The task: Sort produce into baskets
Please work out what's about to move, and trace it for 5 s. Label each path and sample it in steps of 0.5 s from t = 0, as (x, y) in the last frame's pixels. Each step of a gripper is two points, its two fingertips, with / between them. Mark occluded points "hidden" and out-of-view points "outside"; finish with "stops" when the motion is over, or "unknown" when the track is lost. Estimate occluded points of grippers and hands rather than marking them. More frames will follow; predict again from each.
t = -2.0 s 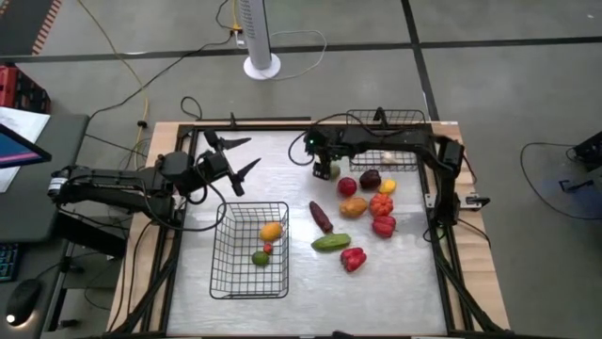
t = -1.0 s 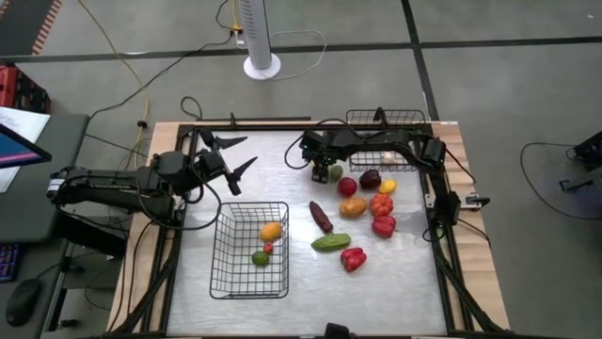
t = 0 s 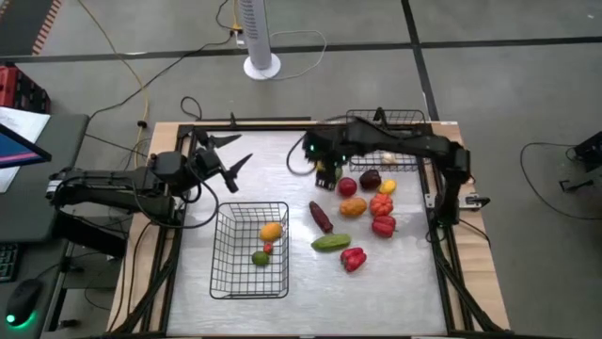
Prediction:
large yellow lemon: (322, 164) (298, 209) (275, 254) stops
green cucumber: (331, 242) (331, 242) (331, 242) (331, 242) (331, 242) (331, 240) (331, 238) (297, 225) (273, 233) (252, 243) (246, 245)
robot's left gripper: (242, 136)/(252, 153) (247, 150)/(252, 170) stops
robot's right gripper: (319, 179)/(324, 160) (280, 257)/(273, 234) (283, 237)/(279, 211) (328, 242)/(327, 221) (332, 248)/(331, 229) (334, 245)/(333, 231) (333, 240)/(332, 231) (304, 222)/(304, 212) (276, 239)/(273, 224) (306, 214)/(307, 193) (314, 216)/(318, 199)

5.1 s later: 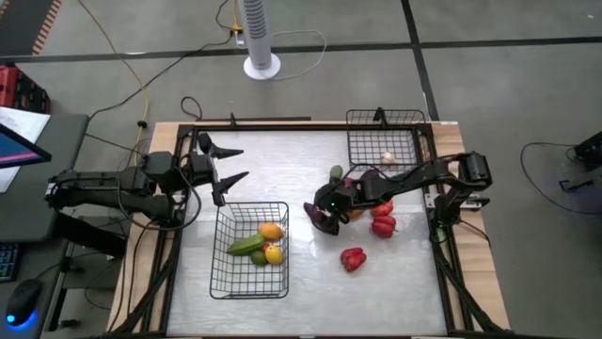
purple sweet potato: (318, 216) (321, 211) (324, 207) (339, 179) (360, 149) hidden (364, 149) stops
orange-brown potato: (353, 207) (353, 207) (353, 207) (353, 207) (353, 207) (353, 207) (353, 207) hidden hidden (349, 202) (341, 179)
robot's right gripper: (316, 218)/(319, 201) (314, 227)/(316, 211) (317, 222)/(318, 212) (323, 188)/(327, 176) (361, 138)/(367, 129) (369, 139)/(379, 127) (352, 189)/(358, 174) (346, 207)/(352, 187) (346, 215)/(352, 194) (350, 213)/(355, 196) (338, 193)/(345, 176)

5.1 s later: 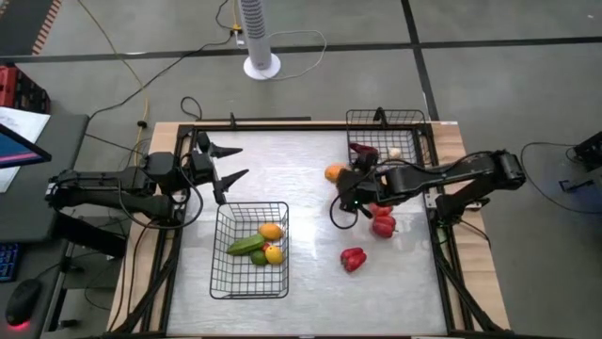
orange-brown potato: (339, 173) hidden hidden hidden hidden (379, 156) (379, 156) hidden (379, 157) stops
red bell pepper: (384, 226) (384, 226) (384, 226) (384, 226) (385, 227) (381, 225) (373, 191) hidden (384, 143) stops
robot's right gripper: (340, 181)/(348, 164) (375, 157)/(385, 141) (371, 161)/(384, 140) (371, 212)/(380, 188) (382, 232)/(388, 211) (388, 231)/(392, 214) (358, 206)/(364, 187) (374, 153)/(387, 135) (356, 171)/(369, 150) (339, 211)/(346, 188) (342, 198)/(344, 176)

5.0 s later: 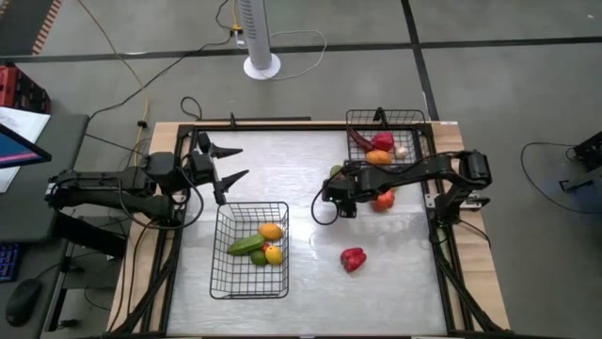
red apple: hidden hidden (316, 195) (293, 218) (266, 231) (247, 228) stops
robot's right gripper: (342, 198)/(344, 176) (350, 198)/(352, 177) (337, 200)/(340, 182) (291, 232)/(290, 209) (284, 239)/(280, 212) (322, 187)/(324, 164) (333, 185)/(333, 165) (337, 181)/(336, 166) (320, 200)/(318, 184) (279, 241)/(274, 222) (282, 246)/(274, 220)

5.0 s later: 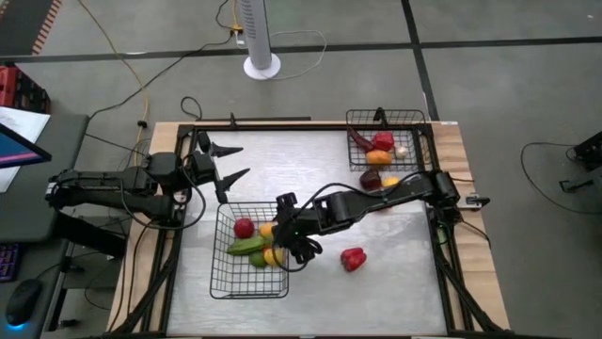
large yellow lemon: (274, 256) (272, 263) (269, 270) stops
red bell pepper: (353, 259) hidden hidden hidden (364, 257) (365, 257) (367, 256) (368, 256) (370, 257) (372, 256) (375, 254)
robot's right gripper: (282, 246)/(274, 220) (342, 269)/(335, 244) (344, 273)/(336, 253) (342, 269)/(337, 257) (349, 267)/(345, 257) (347, 263)/(345, 256) (347, 260)/(346, 252) (354, 260)/(353, 251) (352, 252)/(353, 243) (360, 257)/(361, 249) (361, 256)/(361, 254)

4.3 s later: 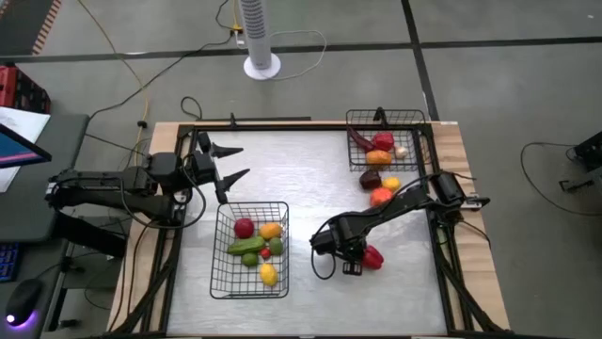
red bell pepper: (371, 257) (373, 255) (376, 253) hidden hidden (398, 150) hidden (404, 150) stops
white garlic bulb: (401, 152) (401, 152) (401, 152) hidden hidden hidden hidden (404, 135) stops
robot's right gripper: (358, 255)/(359, 247) (361, 257)/(361, 252) (365, 252)/(366, 250) (352, 224)/(353, 222) (367, 147)/(369, 146) (384, 122)/(388, 117) (368, 171)/(376, 156) (377, 205)/(383, 189) (377, 208)/(383, 186) (375, 211)/(382, 190) (377, 208)/(383, 192)

